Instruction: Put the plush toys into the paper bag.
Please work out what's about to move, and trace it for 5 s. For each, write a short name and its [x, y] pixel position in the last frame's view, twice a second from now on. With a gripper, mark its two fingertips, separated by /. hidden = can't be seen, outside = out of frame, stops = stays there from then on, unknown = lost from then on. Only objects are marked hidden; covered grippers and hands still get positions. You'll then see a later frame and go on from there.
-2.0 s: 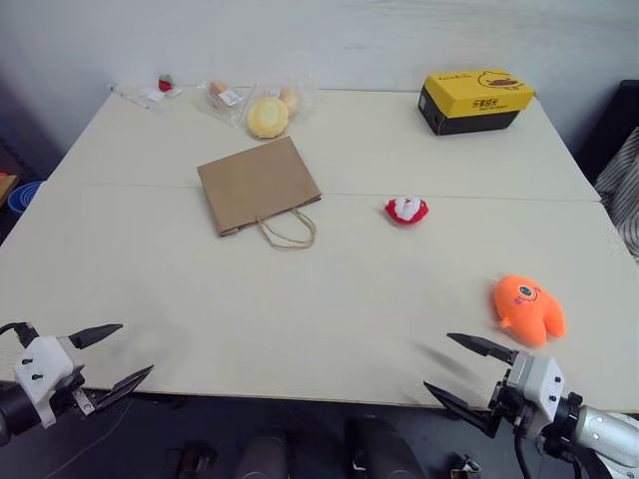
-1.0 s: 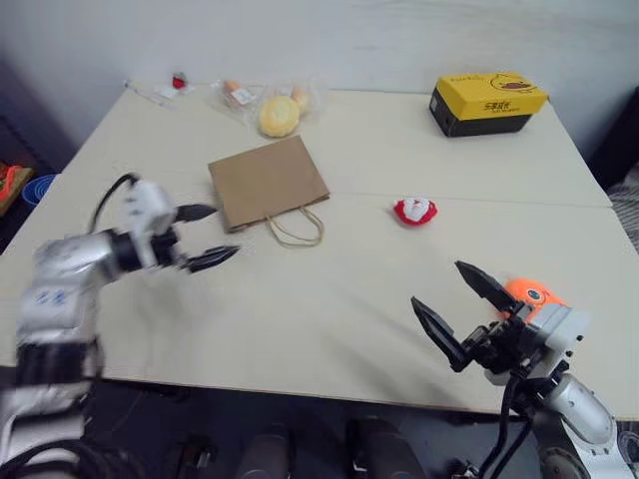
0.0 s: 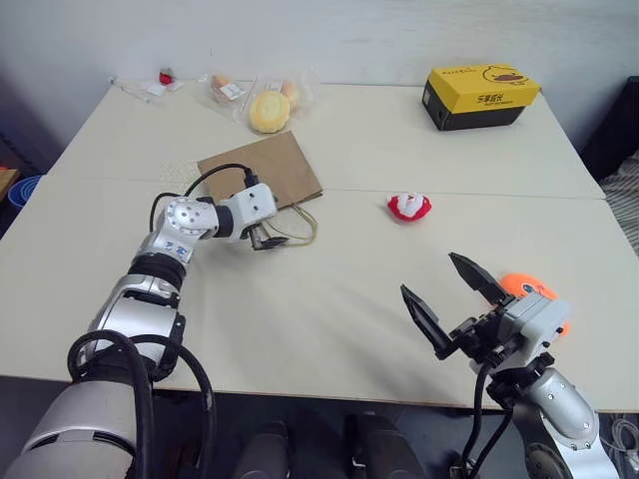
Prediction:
brown paper bag: [262, 184] [262, 184] [295, 225] [312, 249] [312, 253] [305, 251] [304, 250] [306, 256] [304, 259] [302, 262] [299, 262]
left gripper: [278, 207]/[290, 238] [288, 219]/[293, 225] [323, 209]/[323, 213] [342, 229]/[342, 233] [336, 199]/[336, 203] [316, 146]/[318, 151] [328, 180]/[329, 184] [335, 205]/[335, 209] [337, 217]/[337, 221] [340, 228]/[340, 232] [337, 223]/[337, 227]
right gripper: [449, 253]/[401, 284] [452, 244]/[402, 276] [396, 227]/[354, 265] [343, 251]/[333, 260] [328, 263]/[325, 267] [324, 278]/[321, 282] [373, 249]/[349, 280] [453, 262]/[417, 293] [488, 278]/[451, 302] [523, 294]/[485, 312] [523, 293]/[507, 301]

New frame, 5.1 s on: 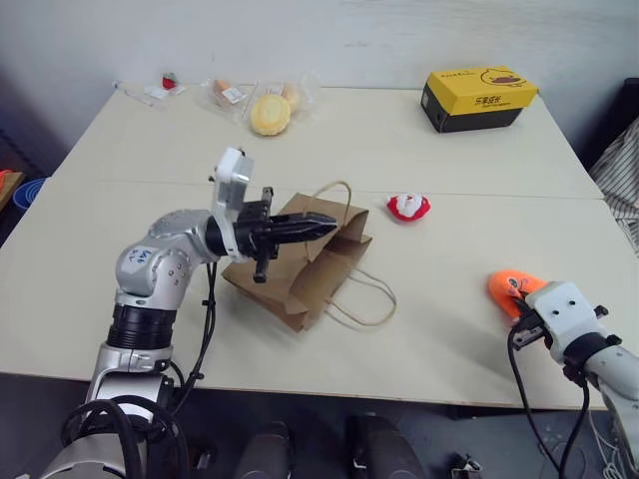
brown paper bag: [299, 261] [315, 249] [320, 257] [323, 264] [317, 268] [310, 268] [302, 268] [305, 268] [299, 268] stops
orange monster plush toy: [523, 300] [405, 246] [405, 258] [407, 269] [381, 274] [349, 278] [318, 283] [317, 283] [312, 282] stops
left gripper: [336, 221]/[336, 226] [329, 202]/[329, 207] [347, 216]/[347, 220] [365, 225]/[365, 229] [373, 230]/[373, 234] [369, 232]/[369, 236] [365, 234]/[365, 238] [359, 235]/[359, 238] [355, 232]/[355, 236] [349, 226]/[349, 230] [344, 215]/[344, 219]
right gripper: [521, 292]/[511, 297] [405, 247]/[402, 258] [406, 258]/[403, 269] [406, 269]/[402, 280] [382, 271]/[377, 285] [360, 265]/[352, 289] [339, 260]/[327, 293] [455, 259]/[424, 296] [529, 240]/[485, 272] [451, 204]/[424, 234] [398, 199]/[387, 221]

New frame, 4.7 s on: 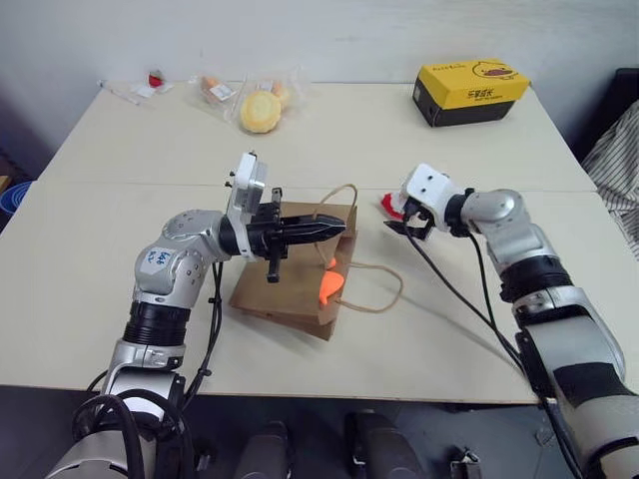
brown paper bag: [296, 267] [294, 266] [294, 266] [293, 266] [292, 265] [298, 265] [297, 266] [297, 269] [347, 254] [373, 241] [374, 242]
orange monster plush toy: [310, 282] [310, 278] [312, 278] [311, 280] [308, 280] [312, 282] [312, 284] [314, 286] [361, 266] [382, 252] [381, 257]
red and white Santa plush toy: [407, 208] [397, 214] [365, 231] [326, 251] hidden hidden hidden hidden [378, 224] [386, 222] [393, 226]
left gripper: [345, 224]/[345, 228] [344, 210]/[344, 214] [346, 208]/[346, 212] [352, 217]/[352, 221] [355, 218]/[355, 222] [353, 222]/[353, 226] [356, 222]/[356, 226] [357, 222]/[357, 226] [354, 207]/[354, 211] [354, 189]/[354, 193] [350, 181]/[354, 199]
right gripper: [398, 194]/[383, 222] [398, 202]/[390, 221] [369, 220]/[365, 231] [315, 237]/[312, 247] [318, 231]/[310, 249] [379, 222]/[360, 251] [404, 273]/[395, 281] [379, 287]/[378, 290] [427, 210]/[425, 213] [443, 187]/[441, 190] [436, 211]/[431, 217]

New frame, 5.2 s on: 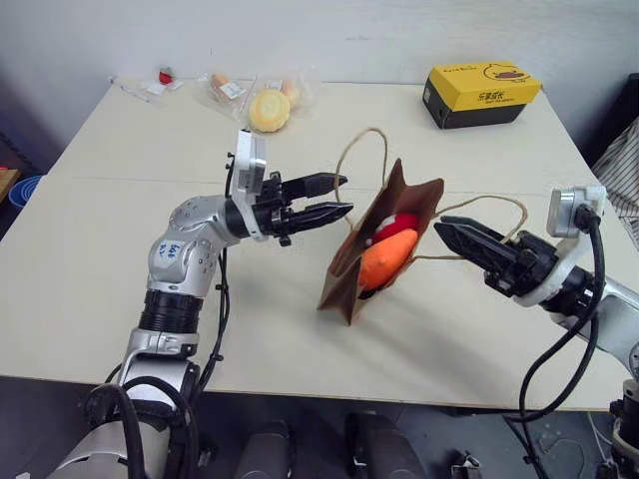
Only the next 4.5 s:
brown paper bag: [377, 242] [377, 242] [375, 242] [367, 237] [363, 232] [363, 232] [366, 255] [377, 283] [376, 284] [371, 282]
orange monster plush toy: [385, 260] [384, 260] [382, 258] [370, 246] [364, 239] [362, 234] [367, 255] [375, 282] [372, 282] [368, 281]
red and white Santa plush toy: [394, 229] [393, 228] [392, 228] [390, 220] [388, 217] [387, 218] hidden [411, 288] [409, 288] [404, 287]
left gripper: [347, 179]/[353, 206] [323, 205]/[334, 245] [309, 237]/[321, 283] [321, 245]/[348, 292] [318, 233]/[353, 267] [316, 247]/[330, 257] [311, 257]/[316, 262] [315, 267]/[321, 282] [290, 255]/[294, 296] [226, 262]/[233, 308]
right gripper: [440, 217]/[433, 225] [422, 253]/[417, 265] [395, 291]/[390, 305] [352, 286]/[351, 289] [336, 282]/[335, 285] [343, 289]/[342, 292] [427, 312]/[425, 316] [502, 327]/[500, 331] [500, 316]/[494, 330] [523, 290]/[502, 347]

